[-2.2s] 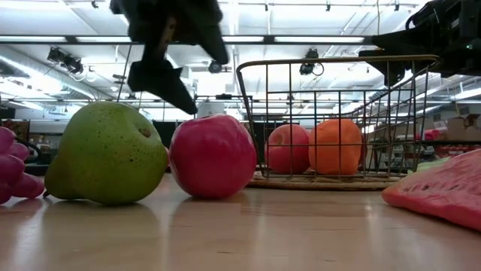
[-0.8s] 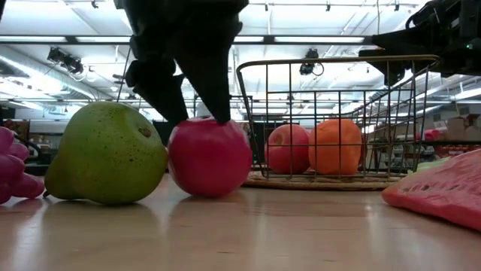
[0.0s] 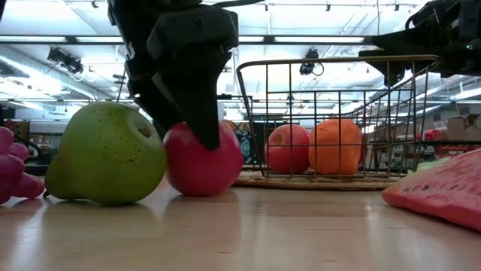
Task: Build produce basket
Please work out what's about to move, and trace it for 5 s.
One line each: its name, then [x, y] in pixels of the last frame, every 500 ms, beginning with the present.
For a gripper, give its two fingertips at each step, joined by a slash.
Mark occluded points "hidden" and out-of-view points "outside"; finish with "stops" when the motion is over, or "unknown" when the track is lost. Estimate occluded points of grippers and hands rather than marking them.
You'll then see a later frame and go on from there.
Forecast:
red apple: [203, 157] [207, 157] [207, 157] [198, 148] [191, 103] [213, 57] [248, 54] [284, 50] [277, 55] [260, 62] [246, 57]
robot's left gripper: [186, 146]/[214, 148] [190, 156]/[217, 163] [190, 157]/[215, 166] [187, 154]/[203, 162] [181, 106]/[196, 94] [208, 49]/[221, 25] outside [281, 42]/[300, 36] [278, 68]/[290, 68] [252, 60]/[262, 63] [224, 40]/[233, 45]

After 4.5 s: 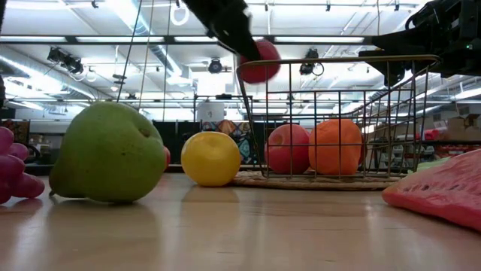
red apple: [260, 62] [246, 57] [231, 52] [222, 51] [216, 64] [215, 67] [227, 39] [235, 22] [236, 17] [235, 6] [234, 0]
robot's left gripper: [252, 60]/[262, 63] [224, 40]/[233, 45] [224, 37]/[223, 63] [227, 27]/[213, 73] [224, 42]/[202, 89] [225, 41]/[202, 89] [229, 38]/[212, 55] [231, 46]/[236, 7] [229, 55]/[238, 1] [234, 11]/outside [234, 4]/outside

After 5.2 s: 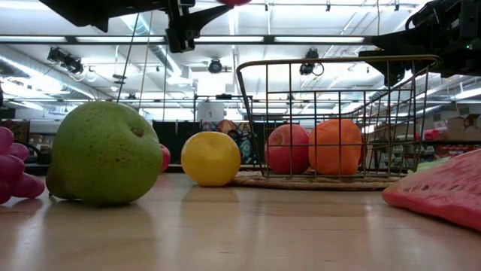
red apple: [234, 0] [234, 0] [234, 0] [234, 0] [233, 12] [232, 23] [232, 34] [244, 42] [283, 53] [307, 78] [327, 68]
robot's left gripper: [234, 5]/outside [234, 10]/outside [234, 17]/outside [234, 17]/outside [234, 21]/outside [231, 50]/[238, 3] [224, 44]/[238, 20] [233, 49]/[248, 34] [271, 58]/[292, 45] [293, 81]/[317, 72] [316, 78]/[328, 56]

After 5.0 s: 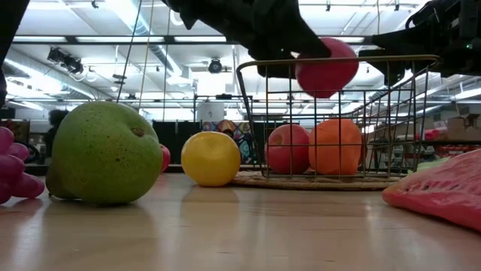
red apple: [327, 68] [351, 58] [368, 72] [366, 81] [358, 88] [352, 98] [347, 104] [341, 111] [348, 105] [351, 101] [347, 105]
orange: [335, 148] [335, 148] [335, 148] [335, 148] [335, 148] [319, 147] [295, 145] [295, 146] [301, 147] stops
robot's left gripper: [316, 78]/[328, 56] [340, 70]/[352, 39] [356, 91]/[373, 56] [354, 95]/[369, 62] [346, 96]/[364, 63] [344, 100]/[363, 78] [337, 109]/[355, 88] [331, 119]/[344, 95] [336, 113]/[351, 90] [338, 110]/[356, 85] [335, 115]/[352, 86]

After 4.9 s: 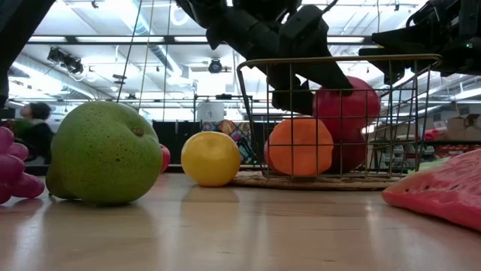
red apple: [346, 107] [350, 99] [363, 75] [365, 74] [358, 86] [352, 95] [353, 96] [359, 88] [361, 85] [361, 85] [363, 82]
dark red fruit: [340, 148] [342, 148] [349, 147] [356, 145] stops
robot's left gripper: [332, 116]/[351, 91] [341, 111]/[350, 76] [360, 86]/[352, 53] [358, 90]/[353, 52] [352, 97]/[350, 71] [348, 101]/[340, 88] [349, 100]/[345, 85] [355, 92]/[349, 76] [354, 94]/[348, 78] [355, 92]/[349, 77] [360, 89]/[353, 80]

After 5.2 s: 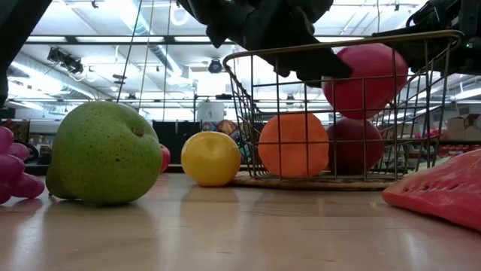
red apple: [365, 81] [362, 82] [361, 82] [367, 76] [373, 68] [383, 75] [370, 140] [365, 141] stops
robot's left gripper: [363, 85]/[350, 69] [357, 90]/[338, 69] [357, 88]/[346, 66] [352, 99]/[352, 90] [365, 77]/[376, 61] [364, 83]/[376, 62] [342, 77]/[345, 60] [315, 67]/[320, 56] [262, 51]/[264, 40] [198, 106]/[191, 97] [199, 116]/[204, 121]

